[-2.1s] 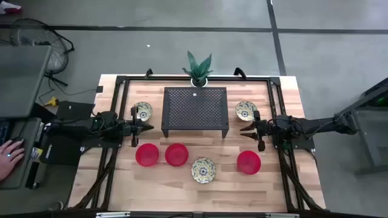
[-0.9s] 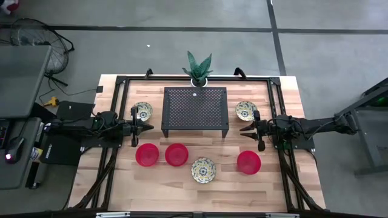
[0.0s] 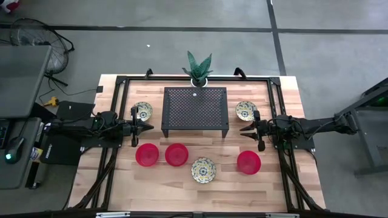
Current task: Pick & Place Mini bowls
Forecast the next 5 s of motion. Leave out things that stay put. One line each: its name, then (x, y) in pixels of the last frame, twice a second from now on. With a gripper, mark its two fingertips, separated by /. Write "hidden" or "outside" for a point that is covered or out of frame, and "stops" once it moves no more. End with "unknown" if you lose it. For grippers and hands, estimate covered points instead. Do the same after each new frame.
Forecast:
robot's left gripper: (154, 128)/(154, 128) (154, 128)/(154, 128) (154, 128)/(154, 128) (153, 122)/(153, 122) (142, 104)/(142, 104) (137, 100)/(139, 103) (137, 98)/(138, 104) (138, 100)/(139, 105) stops

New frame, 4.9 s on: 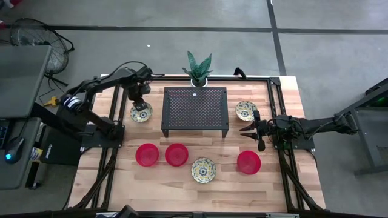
patterned ceramic mini bowl: (141, 112) (141, 112) (141, 113) (140, 115) (143, 105) (152, 99) (162, 101) (176, 101) stops
robot's left gripper: (136, 101)/(138, 105) (137, 102)/(138, 106) (137, 104)/(137, 104) (135, 105)/(135, 105) (138, 95)/(138, 95) (147, 86)/(147, 86) (156, 93)/(156, 93) (168, 95)/(168, 95) stops

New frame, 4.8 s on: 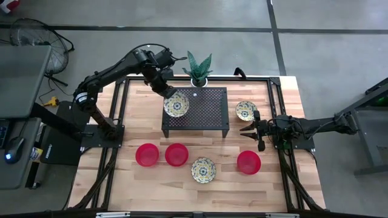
robot's left gripper: (167, 96)/(167, 96) (168, 95)/(170, 96) (167, 92)/(170, 95) (168, 81)/(170, 85) (162, 84)/(163, 89) (166, 101)/(166, 107) (159, 129)/(157, 136) (140, 153)/(139, 159) (141, 162)/(140, 168) (141, 161)/(140, 166) (146, 160)/(144, 165)

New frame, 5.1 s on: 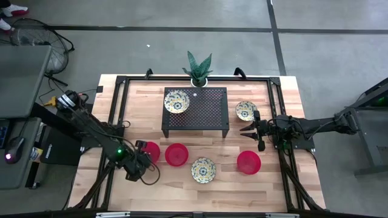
red plastic mini bowl: (149, 153) (149, 153) (149, 153) (149, 153) (149, 154) (156, 157) (182, 148) (207, 130) (209, 116) (211, 102) (212, 102)
robot's left gripper: (147, 160)/(145, 165) (146, 160)/(145, 165) (146, 160)/(145, 166) (145, 161)/(144, 166) (145, 163)/(145, 163) (153, 173)/(152, 173) (181, 161)/(181, 161) (210, 144)/(210, 144) (211, 126)/(211, 126) (210, 108)/(210, 108) (207, 113)/(207, 113)

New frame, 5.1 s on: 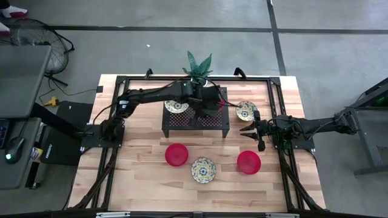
robot's left gripper: (207, 114)/(207, 114) (208, 112)/(207, 115) (209, 109)/(207, 115) (210, 108)/(207, 115) (207, 114)/(205, 121) (196, 126)/(194, 133) (192, 143)/(190, 151) (186, 162)/(186, 170) (183, 168)/(182, 175) (181, 164)/(181, 171) (185, 160)/(185, 168)

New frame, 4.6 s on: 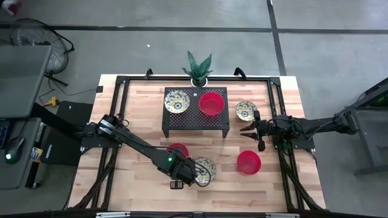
red plastic mini bowl: (176, 154) (176, 154) (176, 154) (176, 154) (176, 154) (177, 154) (177, 154) (180, 151) (186, 144) (193, 136) (204, 116)
robot's left gripper: (181, 164)/(181, 171) (184, 161)/(184, 168) (185, 165)/(183, 172) (174, 165)/(172, 171) (173, 161)/(169, 167) (173, 160)/(170, 166) (175, 161)/(172, 167) (174, 163)/(174, 163) (174, 168)/(173, 168) (187, 156)/(187, 156) (205, 122)/(205, 122)

